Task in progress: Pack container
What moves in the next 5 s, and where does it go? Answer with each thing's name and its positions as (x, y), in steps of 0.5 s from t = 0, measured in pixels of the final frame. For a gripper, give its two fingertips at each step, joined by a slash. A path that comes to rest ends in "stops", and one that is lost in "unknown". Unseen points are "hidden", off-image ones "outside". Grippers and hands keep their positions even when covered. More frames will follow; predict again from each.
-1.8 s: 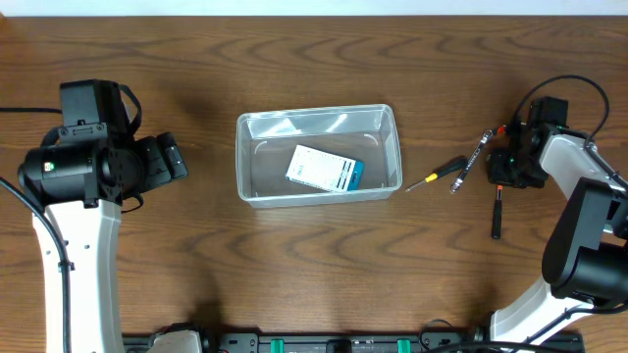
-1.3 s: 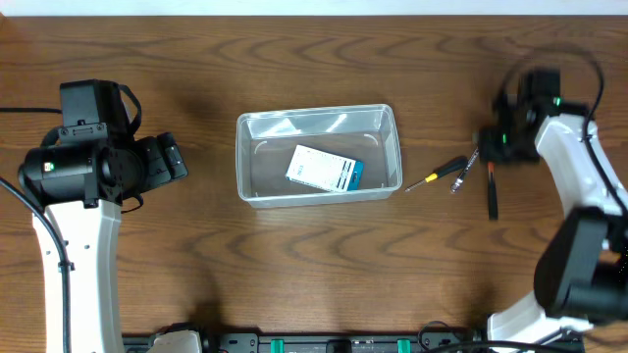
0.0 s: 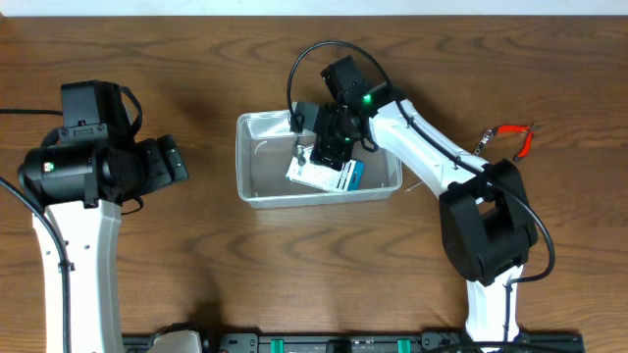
red-handled pliers: (517, 137) hidden hidden (517, 137) (517, 137) (517, 137) (515, 136) (498, 94) (424, 65) (327, 139) (329, 165)
robot's right gripper: (313, 162)/(323, 129) (438, 68)/(487, 66) (539, 108)/(585, 135) (517, 133)/(557, 154) (505, 136)/(542, 154) (516, 141)/(531, 148) (522, 145)/(525, 146) (524, 113)/(527, 114) (380, 66)/(383, 63) (336, 146)/(336, 143) (336, 160)/(342, 136)

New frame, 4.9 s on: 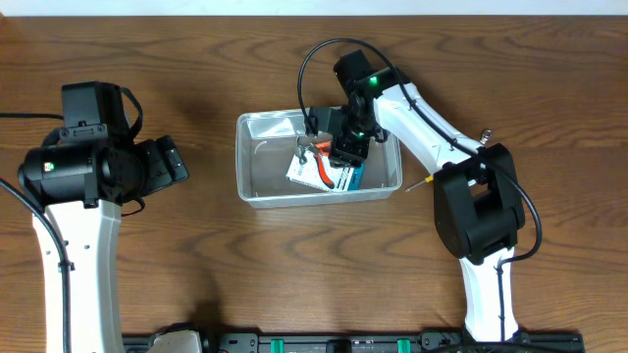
silver wrench: (471, 162) (471, 162) (471, 162) (471, 162) (472, 162) (475, 164) (464, 148) (408, 75) (336, 123) (332, 156) (331, 165)
robot's right gripper: (334, 166)/(339, 139) (397, 56)/(442, 42) (471, 113)/(514, 135) (460, 147)/(498, 169) (467, 154)/(491, 170) (476, 160)/(482, 164) (482, 140)/(485, 142) (411, 46)/(414, 44) (314, 127)/(314, 124) (319, 167)/(320, 144) (345, 97)/(380, 61)

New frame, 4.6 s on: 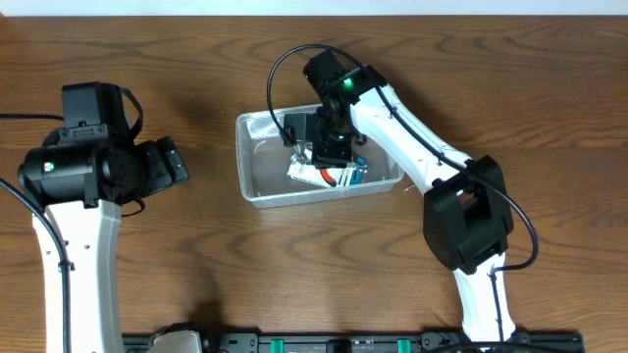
silver wrench: (331, 163) (331, 166) (332, 169) (332, 169) (332, 169) (332, 169) (332, 169) (332, 169) (332, 169) (339, 169) (344, 169)
black and yellow screwdriver: (439, 173) (439, 173) (439, 173) (439, 174) (439, 175) (439, 176) (417, 125) (394, 75) hidden (353, 165) (354, 165)
robot's left gripper: (117, 188)/(173, 166) (117, 188)/(173, 166) (117, 188)/(173, 166) (117, 188)/(173, 166) (117, 188)/(173, 166) (117, 188)/(173, 166) (117, 188)/(173, 166) (117, 188)/(173, 166) (117, 188)/(173, 166) (117, 188)/(173, 166) (104, 131)/(164, 118)
robot's right gripper: (319, 168)/(320, 142) (386, 70)/(436, 51) (444, 118)/(480, 146) (442, 145)/(469, 180) (440, 157)/(463, 190) (447, 170)/(455, 181) (446, 165)/(448, 168) (370, 68)/(375, 66) (320, 143)/(320, 138) (323, 167)/(326, 144) (373, 29)/outside

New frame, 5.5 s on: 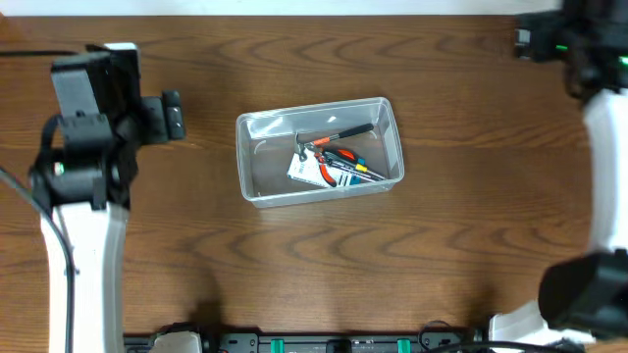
robot's left gripper: (107, 103)/(170, 102) (119, 160)/(189, 164) (143, 228)/(204, 232) (148, 244)/(207, 250) (148, 245)/(207, 251) (148, 245)/(207, 251) (148, 245)/(207, 251) (148, 245)/(207, 251) (148, 245)/(207, 251) (148, 245)/(207, 251) (137, 234)/(199, 236)
robot's right gripper: (520, 22)/(582, 14) (488, 120)/(554, 108) (456, 231)/(514, 214) (451, 256)/(506, 239) (466, 255)/(526, 243) (473, 246)/(539, 234) (460, 194)/(518, 188) (455, 197)/(507, 197) (451, 199)/(504, 196) stops

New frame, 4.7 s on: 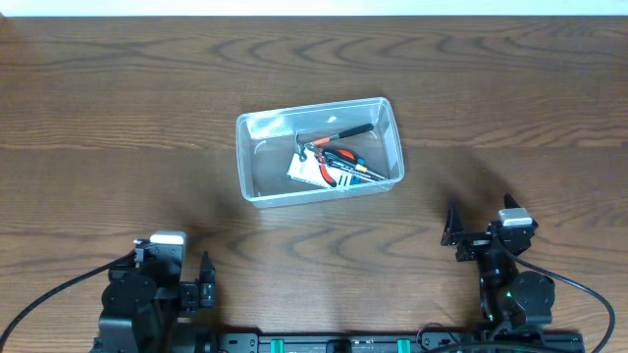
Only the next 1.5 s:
robot's left gripper: (145, 249)/(204, 254) (147, 207)/(207, 209) (174, 194)/(228, 199) (177, 196)/(230, 202)

